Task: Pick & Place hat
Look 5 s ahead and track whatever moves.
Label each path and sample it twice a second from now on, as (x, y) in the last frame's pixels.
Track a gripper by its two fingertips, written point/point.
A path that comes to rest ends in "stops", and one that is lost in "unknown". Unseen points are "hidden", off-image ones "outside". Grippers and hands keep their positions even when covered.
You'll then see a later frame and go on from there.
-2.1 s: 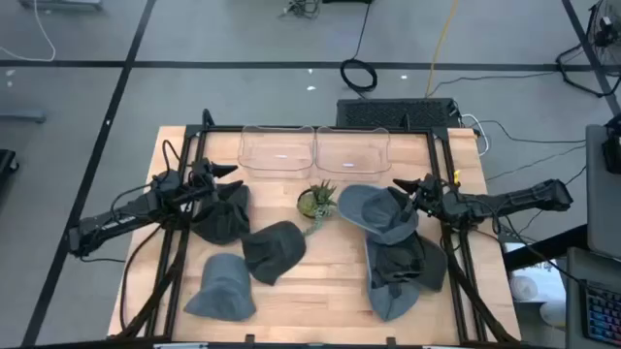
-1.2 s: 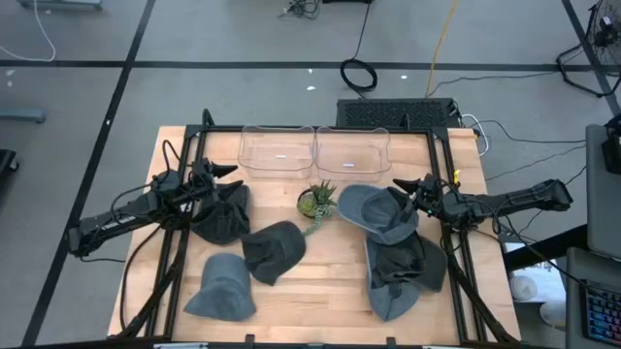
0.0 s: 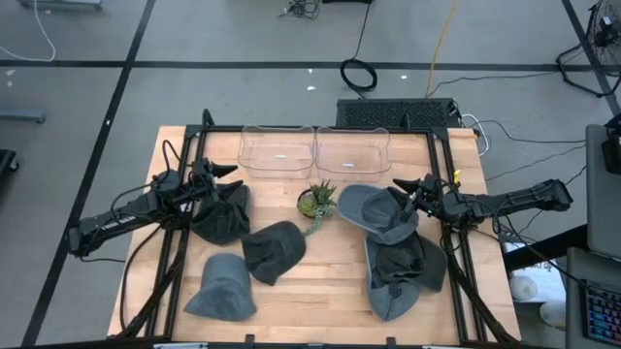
robot's right gripper: (387, 190)/(392, 183) (387, 190)/(392, 183) (384, 195)/(391, 184) (388, 186)/(394, 171) (394, 175)/(402, 157) (396, 167)/(406, 148) (394, 162)/(407, 143) (384, 175)/(397, 160) (375, 191)/(390, 175) (364, 203)/(377, 185) (357, 221)/(367, 202)

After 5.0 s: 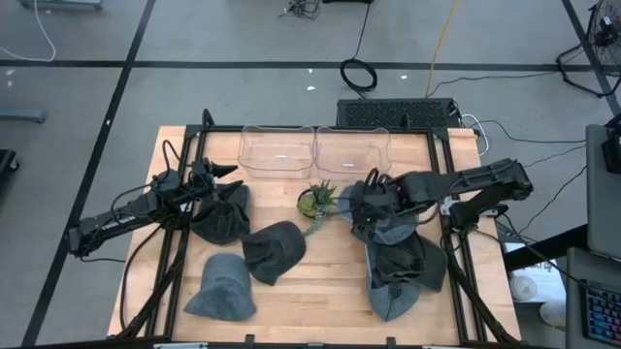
gray cap: (378, 212) (378, 212) (378, 212) (379, 214) (376, 210) (368, 193) (354, 179) (339, 165) (329, 154) (327, 149) (320, 142)
robot's left gripper: (239, 168)/(244, 182) (239, 168)/(244, 182) (239, 168)/(244, 182) (239, 168)/(244, 182) (239, 168)/(244, 182) (239, 168)/(244, 182) (239, 168)/(244, 182) (239, 168)/(244, 182) (239, 167)/(244, 181) (237, 165)/(238, 179) (238, 148)/(239, 160)
robot's right gripper: (357, 221)/(367, 202) (357, 232)/(366, 214) (358, 230)/(366, 213) (360, 223)/(363, 218) (369, 221)/(369, 221) (367, 201)/(367, 201) (346, 189)/(346, 189) (337, 173)/(337, 173) (337, 161)/(337, 161) (336, 159)/(336, 159) (334, 152)/(334, 152)

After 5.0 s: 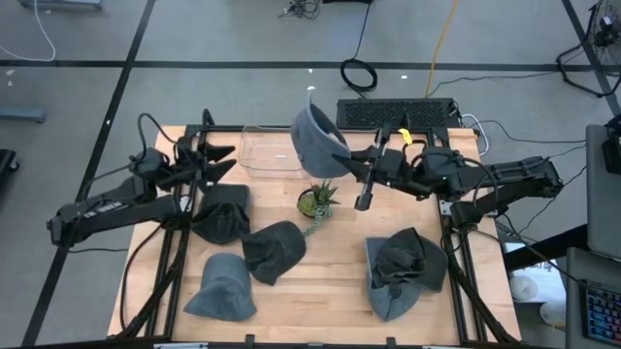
gray cap: (320, 142) (318, 124) (317, 117) (319, 114) (319, 113) (315, 118) (297, 129) (272, 143) (251, 154) (257, 148) (249, 140)
robot's left gripper: (238, 148)/(239, 160) (256, 125)/(256, 136) (282, 118)/(281, 128) (303, 120)/(302, 131) (304, 122)/(304, 128) (304, 131)/(304, 132) (274, 119)/(273, 120) (260, 123)/(259, 124) (256, 143)/(257, 144) (255, 129)/(255, 131) (251, 126)/(252, 127)
robot's right gripper: (334, 152)/(334, 152) (333, 143)/(333, 143) (339, 134)/(339, 134) (338, 135)/(338, 135) (338, 135)/(338, 135) (335, 139)/(335, 139) (333, 157)/(335, 149) (352, 165)/(359, 150) (372, 176)/(382, 155) (386, 179)/(394, 160) (380, 184)/(388, 165)

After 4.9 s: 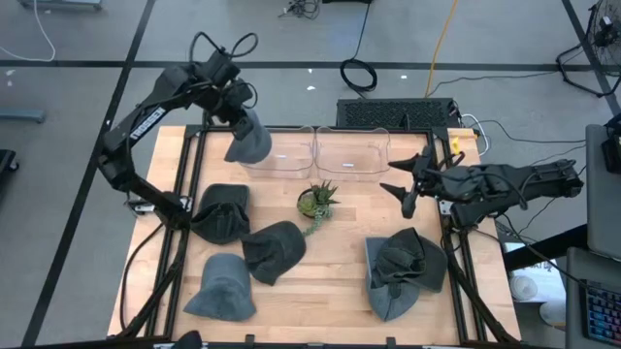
gray cap: (248, 140) (253, 143) (257, 146) (257, 146) (257, 146) (257, 146) (259, 147) (261, 148) stops
robot's left gripper: (249, 124)/(250, 125) (255, 136)/(255, 137) (248, 127)/(250, 127) (250, 124)/(252, 125) (253, 126)/(262, 129) (224, 121)/(241, 126) (222, 147)/(231, 151) (231, 161)/(231, 162) (246, 161)/(247, 161) (248, 163)/(248, 163) (251, 160)/(253, 161)

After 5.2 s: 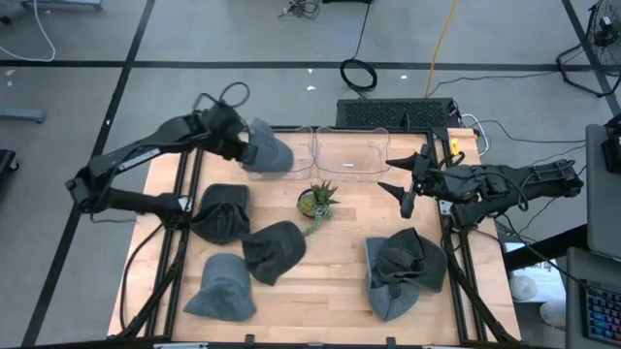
gray cap: (223, 290) (223, 290) (223, 290) (223, 290) (223, 290) (223, 290) (223, 290) (223, 290) (223, 290) (223, 289) (225, 274)
robot's left gripper: (250, 155)/(252, 156) (244, 157)/(245, 157) (230, 162)/(230, 162) (225, 187)/(226, 187) (224, 231)/(224, 231) (212, 269)/(212, 269) (207, 294)/(207, 294) (198, 286)/(207, 293) (198, 285)/(209, 296) (197, 286)/(203, 292) (201, 284)/(201, 284)

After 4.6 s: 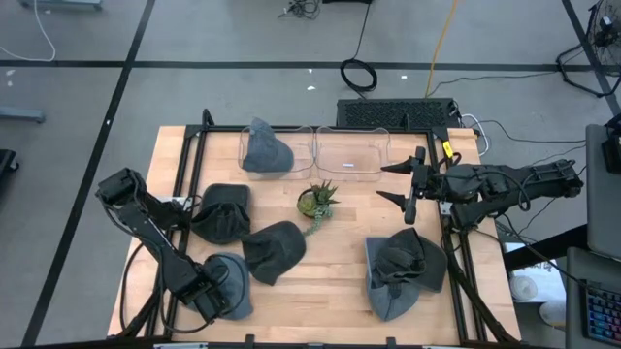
gray cap: (222, 288) (226, 270) (246, 243) (266, 204) (277, 170) (299, 162) (321, 169) (327, 174) (336, 177) (357, 183) (362, 204)
robot's left gripper: (200, 288)/(202, 290) (199, 275)/(199, 275) (224, 245)/(224, 245) (248, 194)/(248, 194) (266, 152)/(266, 152) (292, 150)/(292, 150) (318, 158)/(318, 158) (321, 165)/(321, 166) (317, 164)/(316, 170) (312, 167)/(313, 183) (318, 180)/(317, 198)
robot's right gripper: (377, 191)/(381, 170) (376, 188)/(381, 169) (376, 188)/(381, 169) (376, 191)/(378, 174) (367, 169)/(373, 158) (347, 169)/(351, 165) (342, 176)/(344, 173) (343, 186)/(343, 184) (358, 192)/(358, 192) (386, 195)/(386, 195) (399, 215)/(399, 215)

